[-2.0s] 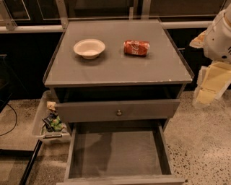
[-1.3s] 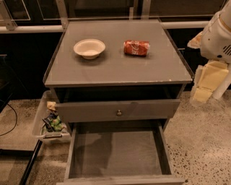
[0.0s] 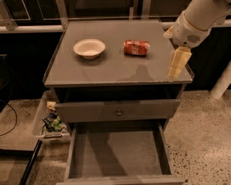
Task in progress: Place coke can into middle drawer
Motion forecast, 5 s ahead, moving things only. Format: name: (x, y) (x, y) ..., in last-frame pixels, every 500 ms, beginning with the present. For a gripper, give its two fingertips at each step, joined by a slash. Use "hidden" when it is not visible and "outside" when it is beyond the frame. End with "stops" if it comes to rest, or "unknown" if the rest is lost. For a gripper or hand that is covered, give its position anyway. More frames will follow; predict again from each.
robot gripper: (164, 35)/(171, 79) (163, 36)/(168, 80) (163, 38)/(164, 81) (161, 39)/(160, 80) (158, 37)/(153, 77) (154, 36)/(149, 73) (152, 33)/(146, 67) (151, 31)/(144, 64) (148, 30)/(140, 62) (145, 31)/(137, 62) (142, 33)/(135, 62)

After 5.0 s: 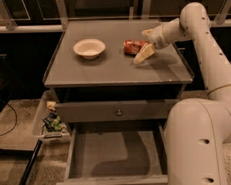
red coke can: (137, 48) (135, 48) (135, 48) (135, 48) (135, 48) (136, 47) (138, 47) (145, 50) (154, 59) (160, 77) (163, 92)
robot gripper: (142, 33)/(135, 62) (138, 39)/(133, 58) (136, 41)/(132, 55) (136, 41)/(133, 55) (136, 41)/(133, 55) (138, 40)/(134, 54) (139, 39)/(136, 53) (147, 41)/(144, 58) (156, 50)/(153, 68) (160, 66)/(160, 86) (162, 80)/(164, 101)

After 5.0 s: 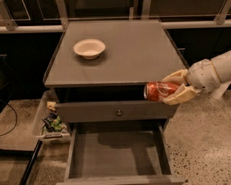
red coke can: (163, 92) (160, 94) (153, 106) (149, 117) (146, 124) (142, 130) (138, 135) (132, 140) (127, 146) stops
robot gripper: (162, 80)/(164, 101) (159, 82)/(161, 103) (153, 94)/(153, 114) (149, 107)/(149, 125) (146, 115)/(145, 132) (142, 121)/(141, 137) (139, 127)/(137, 142) (134, 133)/(131, 148) (129, 138)/(125, 153) stops

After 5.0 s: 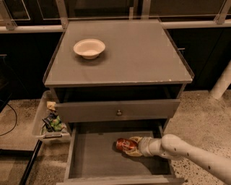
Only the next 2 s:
robot gripper: (129, 138)/(125, 152) (129, 138)/(125, 153) (132, 132)/(127, 158) (136, 125)/(132, 162) (142, 122)/(140, 163)

